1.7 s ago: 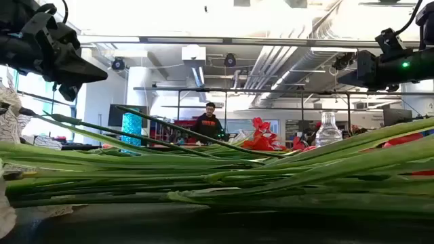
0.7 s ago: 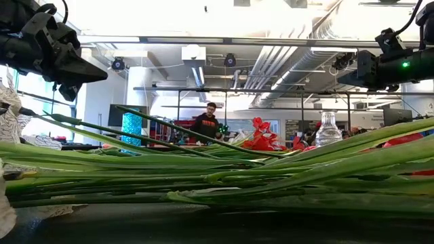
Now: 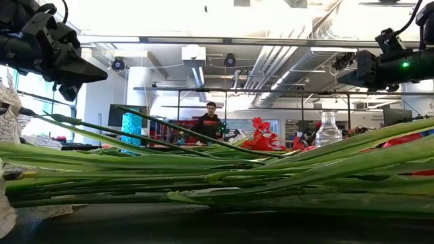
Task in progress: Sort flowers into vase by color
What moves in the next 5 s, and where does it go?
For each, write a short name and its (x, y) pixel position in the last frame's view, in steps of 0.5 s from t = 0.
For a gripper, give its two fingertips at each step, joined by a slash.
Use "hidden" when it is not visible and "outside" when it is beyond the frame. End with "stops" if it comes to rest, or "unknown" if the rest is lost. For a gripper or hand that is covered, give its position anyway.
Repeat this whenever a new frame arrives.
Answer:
left gripper: (107, 74)/(106, 77) (108, 74)/(107, 77) (108, 73)/(108, 77) (115, 46)/(114, 50) (117, 48)/(116, 53) (130, 41)/(129, 49) (143, 34)/(142, 45) (150, 49)/(149, 58) (155, 61)/(153, 70) (158, 72)/(155, 80) (161, 76)/(158, 84)
right gripper: (337, 79)/(338, 81) (337, 79)/(338, 81) (337, 79)/(338, 81) (334, 77)/(334, 80) (333, 81)/(336, 83) (315, 59)/(318, 60) (296, 37)/(301, 37) (341, 97)/(364, 101) (364, 131)/(392, 135) (374, 147)/(397, 150) (371, 150)/(383, 151)

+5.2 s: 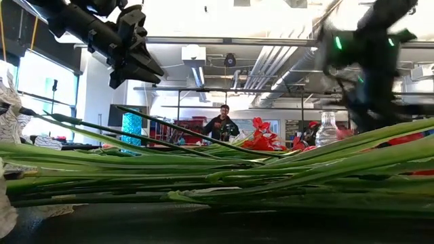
pink tulip: hidden (303, 73) (307, 52) (311, 63) (317, 76) (313, 89) stops
left gripper: (163, 74)/(160, 82) (168, 66)/(165, 75) (172, 60)/(169, 68) (171, 62)/(168, 70) (171, 64)/(167, 71) (165, 75)/(161, 81) (165, 75)/(161, 81) (182, 91)/(176, 97) (194, 113)/(187, 118) (197, 141)/(193, 144) (198, 146)/(195, 149)
right gripper: (363, 142)/(367, 143) (293, 67)/(296, 68) (300, 45)/(303, 46) (305, 59)/(307, 60) (311, 73)/(313, 74) (322, 85)/(333, 85) (314, 75)/(323, 79) (302, 60)/(311, 66) (293, 49)/(302, 57) (292, 46)/(301, 55) (292, 45)/(300, 54)

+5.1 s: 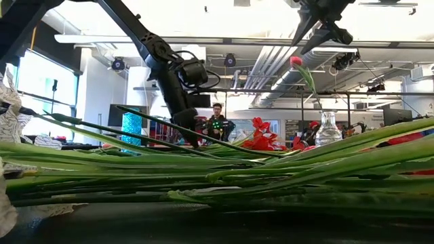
bunch of small white flowers: (226, 144) (226, 144) (225, 100) (233, 30) (241, 13) (242, 12) (276, 22) (319, 35) (323, 50) (325, 63) (325, 73)
left gripper: (199, 146)/(195, 149) (195, 150)/(193, 151) (210, 108)/(207, 110) (234, 35)/(232, 37) (246, 8)/(244, 11) (250, 4)/(248, 10) (243, 26)/(240, 33) (233, 52)/(230, 60) (223, 66)/(218, 71) (216, 74)/(211, 78) (212, 79)/(207, 83)
right gripper: (292, 45)/(300, 54) (291, 42)/(300, 50) (283, 43)/(293, 53) (254, 23)/(265, 35) (241, 5)/(251, 11) (242, 3)/(246, 6) (275, 19)/(278, 21) (316, 39)/(319, 40) (320, 53)/(323, 53) (320, 66)/(324, 67) (319, 66)/(327, 68)

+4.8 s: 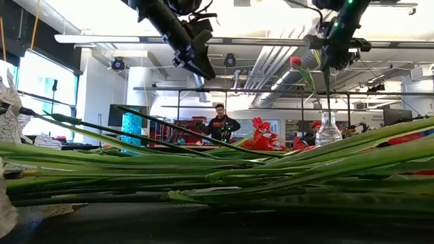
bunch of small white flowers: (325, 68) (324, 81) (323, 88) (323, 87) (323, 87) (323, 87) (323, 87) hidden hidden hidden (323, 87)
bunch of large white flowers: (125, 163) (125, 163) (125, 163) (125, 163) (125, 163) (125, 163) (125, 163) (125, 163) (135, 164) (163, 128) (210, 52)
left gripper: (215, 76)/(210, 80) (207, 84)/(202, 87) (202, 97)/(198, 100) (204, 109)/(200, 113) (208, 98)/(204, 102) (205, 61)/(202, 65) (176, 20)/(169, 24) (150, 9)/(139, 13) (144, 7)/(134, 11) (152, 13)/(144, 16) (165, 14)/(159, 18)
right gripper: (321, 70)/(324, 70) (317, 61)/(331, 63) (310, 41)/(327, 49) (302, 16)/(314, 30) (306, 20)/(309, 23) (280, 30)/(283, 33) (235, 64)/(244, 77) (255, 122)/(261, 139) (269, 155)/(272, 163) (245, 127)/(251, 131) (229, 49)/(237, 55)

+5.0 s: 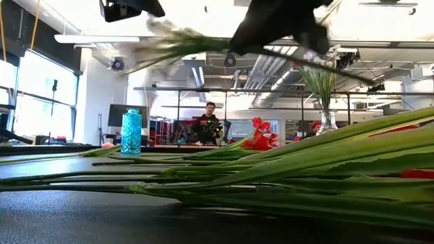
bunch of large white flowers: (210, 52) hidden hidden hidden hidden hidden hidden (222, 1) (220, 2) hidden hidden
left gripper: (165, 14)/(159, 18) outside outside outside outside outside outside outside outside (230, 1)/(231, 5) (228, 12)/(228, 18)

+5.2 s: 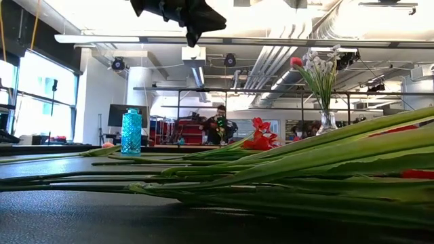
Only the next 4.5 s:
bunch of large white flowers: hidden (340, 5) (336, 17) (331, 37) (337, 46) (337, 57) (328, 73) (322, 81) stops
left gripper: (227, 20)/(226, 27) (224, 22)/(223, 29) (224, 22)/(223, 29) (224, 19)/(224, 26) (224, 24)/(223, 31) (223, 29)/(222, 35) (222, 33)/(220, 39) (217, 44)/(214, 49) (212, 71)/(209, 77) (218, 77)/(215, 82)
right gripper: outside (336, 16)/(340, 17) (333, 37)/(337, 38) (325, 53)/(330, 54) (333, 63)/(337, 64) (335, 72)/(339, 73) (328, 81)/(332, 81) (321, 66)/(338, 70) (315, 22)/(327, 31) (300, 0)/(306, 5)

